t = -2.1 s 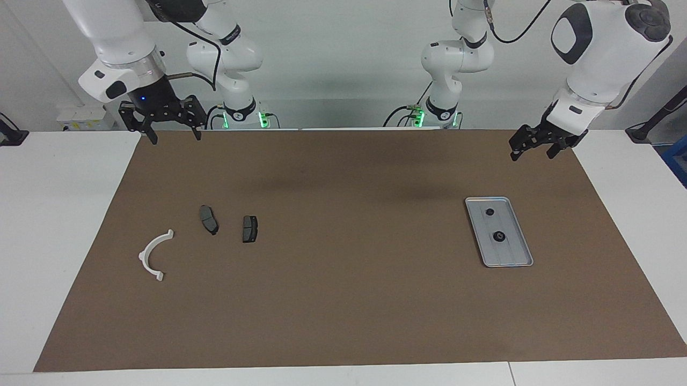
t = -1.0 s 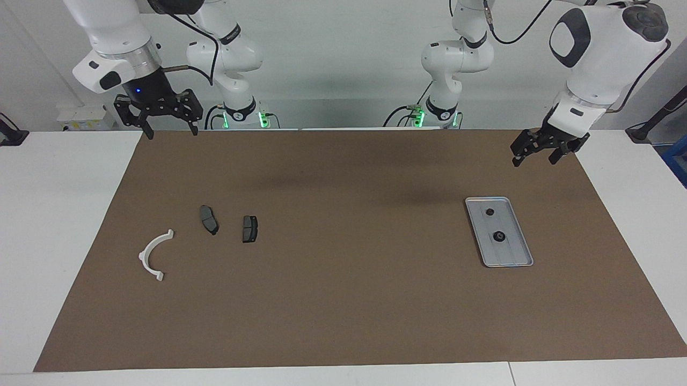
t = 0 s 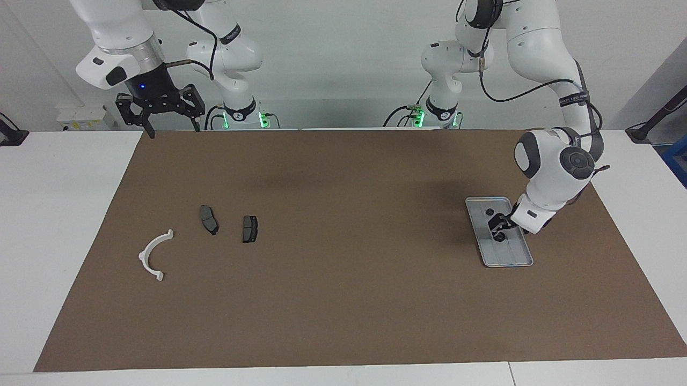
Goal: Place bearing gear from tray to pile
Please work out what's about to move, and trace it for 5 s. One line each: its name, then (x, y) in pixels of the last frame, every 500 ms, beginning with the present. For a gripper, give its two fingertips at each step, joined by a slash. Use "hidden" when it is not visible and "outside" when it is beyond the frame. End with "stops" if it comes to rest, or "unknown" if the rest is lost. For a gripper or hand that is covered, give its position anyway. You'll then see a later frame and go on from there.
large black bearing gear: (499, 236) (499, 236) (499, 236) (499, 236) (494, 235) (443, 228) (376, 220) stops
robot's left gripper: (496, 234)/(525, 232) (496, 236)/(519, 233) (492, 238)/(511, 235) (492, 239)/(510, 235) (494, 238)/(504, 236) (438, 234)/(448, 230) (360, 221)/(369, 217) (365, 226)/(373, 221) (373, 226)/(394, 215) (464, 210)/(492, 205) (486, 214)/(510, 212)
robot's right gripper: (154, 135)/(196, 129) (155, 136)/(197, 130) (157, 135)/(198, 129) (156, 136)/(198, 130) (156, 135)/(197, 129) (157, 134)/(198, 128) (157, 134)/(198, 129) (207, 154)/(244, 153) (254, 174)/(287, 178) (296, 192)/(325, 199) (341, 201)/(367, 214)

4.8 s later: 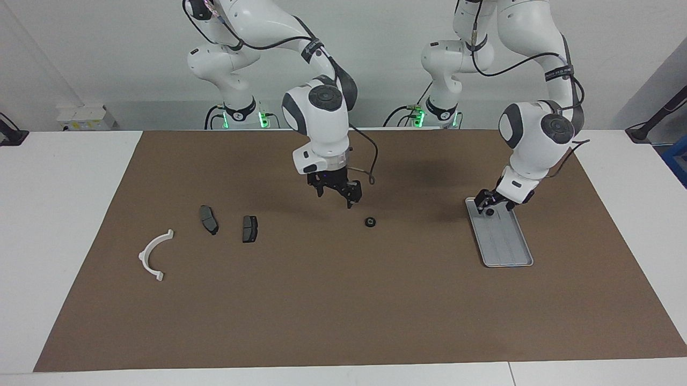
large black bearing gear: (370, 222) (370, 222) (370, 222) (370, 222) (370, 222) (370, 222) (369, 224) (348, 223) (286, 213) (206, 232) (199, 262)
small black bearing gear: (489, 211) (489, 211) (489, 211) (489, 211) (489, 211) (489, 211) (493, 209) (490, 202) (448, 197) (371, 213) (361, 222)
robot's left gripper: (481, 212)/(508, 209) (487, 214)/(509, 212) (480, 214)/(501, 211) (479, 214)/(500, 210) (480, 214)/(498, 210) (483, 214)/(493, 212) (489, 213)/(496, 212) (500, 201)/(507, 199) (449, 198)/(456, 195) (368, 213)/(375, 210) (359, 227)/(365, 224)
robot's right gripper: (322, 196)/(349, 207) (352, 214)/(378, 228) (358, 219)/(383, 233) (362, 212)/(388, 224) (361, 220)/(387, 228) (364, 223)/(382, 227) (365, 225)/(375, 228) (349, 230)/(360, 232) (278, 214)/(292, 214) (192, 234)/(207, 230) (194, 268)/(207, 264)

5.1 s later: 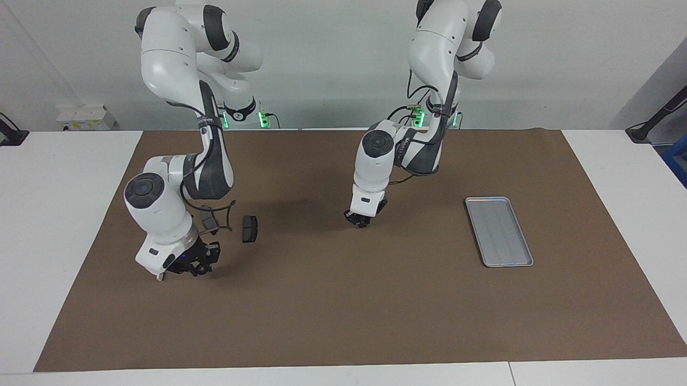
robot's left gripper: (359, 227)/(365, 224) (361, 227)/(372, 222) (466, 198)/(493, 187) (506, 171)/(535, 161) (511, 170)/(540, 161) (510, 165)/(539, 157) (511, 155)/(542, 146) (511, 152)/(542, 144) stops
robot's right gripper: (196, 274)/(208, 270) (198, 281)/(210, 277) (196, 281)/(218, 275) (235, 242)/(268, 236) (319, 205)/(351, 206) (354, 214)/(383, 219) (355, 223)/(383, 229) (347, 227)/(374, 236) (354, 223)/(379, 230) (358, 224)/(372, 228) (361, 225)/(368, 227)

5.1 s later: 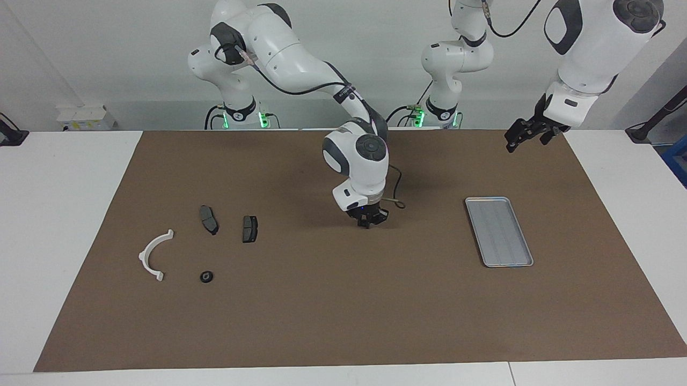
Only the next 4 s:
small black bearing gear: (365, 223) (308, 235) (259, 267) (250, 275) stops
robot's right gripper: (360, 225)/(367, 227) (298, 237)/(306, 237) (250, 273)/(258, 271) (246, 280)/(254, 278) (235, 281)/(259, 275) (213, 282)/(246, 275) (191, 244)/(227, 237) (165, 165)/(206, 160) (155, 127)/(195, 124)

